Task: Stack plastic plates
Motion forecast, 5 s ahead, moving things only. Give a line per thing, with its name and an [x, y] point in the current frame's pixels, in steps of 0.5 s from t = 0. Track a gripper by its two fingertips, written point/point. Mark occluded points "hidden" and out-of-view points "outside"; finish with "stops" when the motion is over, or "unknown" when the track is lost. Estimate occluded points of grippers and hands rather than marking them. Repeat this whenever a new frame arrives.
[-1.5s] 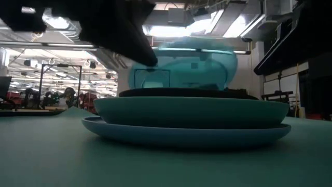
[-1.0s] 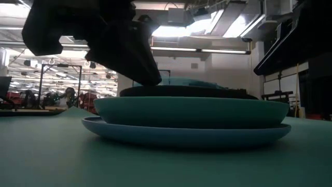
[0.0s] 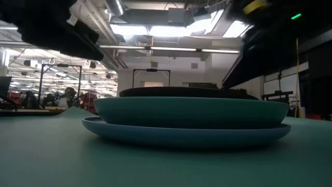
robot's left gripper: [102, 58]/[95, 56] [108, 73]/[105, 72] [112, 74]/[110, 73] [115, 71]/[113, 69] [120, 67]/[121, 65] [122, 69]/[123, 67] stops
robot's right gripper: [223, 78]/[224, 75] [187, 79]/[187, 77] [181, 80]/[179, 81] [194, 96]/[192, 95] [193, 104]/[192, 100] [180, 112]/[180, 108] [183, 116]/[183, 113] [183, 115]/[183, 114] [181, 111]/[181, 111] [176, 89]/[176, 89] [171, 72]/[171, 72]

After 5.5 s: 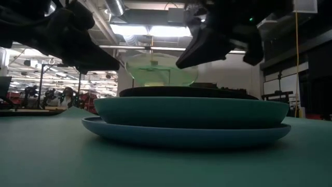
translucent green plastic plate: [161, 72] [169, 79] [176, 87] [183, 93] hidden hidden hidden hidden hidden hidden hidden
robot's left gripper: [119, 67]/[119, 64] [111, 62]/[109, 58] [109, 61]/[107, 57] [109, 61]/[107, 57] [109, 61]/[107, 57] [109, 61]/[107, 57] [110, 61]/[109, 58] [115, 62]/[114, 58] [117, 63]/[116, 60] stops
robot's right gripper: [177, 61]/[177, 61] [194, 49]/[194, 49] [200, 66]/[200, 66] [213, 87]/[213, 87] [212, 89]/[210, 88] [223, 50]/[210, 51] [233, 46]/[222, 48] [240, 74]/[236, 73] [244, 84]/[244, 82] [246, 93]/[249, 91] [242, 113]/[246, 110]

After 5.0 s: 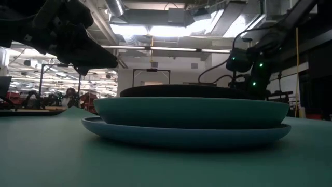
translucent blue plastic plate: hidden hidden hidden hidden hidden [201, 89] [190, 57] [187, 75] [185, 87] hidden hidden
robot's left gripper: [117, 64]/[116, 61] [118, 64]/[116, 61] [117, 63]/[116, 60] [116, 62]/[114, 59] [111, 60]/[109, 55] [111, 59]/[108, 55] [111, 59]/[109, 55] [111, 59]/[109, 54] [111, 59]/[109, 54] [113, 53]/[110, 48] [115, 42]/[114, 39]
robot's right gripper: [242, 113]/[246, 110] [240, 117]/[244, 114] [241, 116]/[241, 116] [239, 115]/[239, 115] [225, 100]/[225, 100] [213, 80]/[213, 80] [212, 44]/[212, 44] [219, 71]/[219, 71] [220, 80]/[214, 79] [225, 27]/[214, 32] [228, 23]/[220, 29]

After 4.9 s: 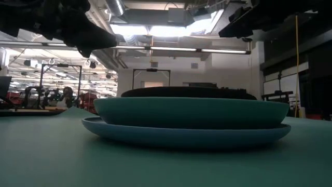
robot's left gripper: [117, 43]/[115, 39] [103, 45]/[102, 42] [96, 48]/[95, 45] [96, 48]/[95, 45] [96, 48]/[95, 46] [92, 44]/[89, 41] [86, 46]/[83, 43] [83, 41]/[82, 39] [82, 40]/[82, 40] [81, 39]/[81, 39] [79, 38]/[79, 38]
robot's right gripper: [228, 23]/[219, 28] [232, 36]/[228, 40] [240, 45]/[237, 50] [248, 41]/[244, 46] [250, 44]/[247, 49] [251, 47]/[247, 52] [251, 46]/[247, 51] [259, 41]/[255, 47] [262, 40]/[258, 46] [262, 42]/[262, 42] [264, 37]/[264, 37]

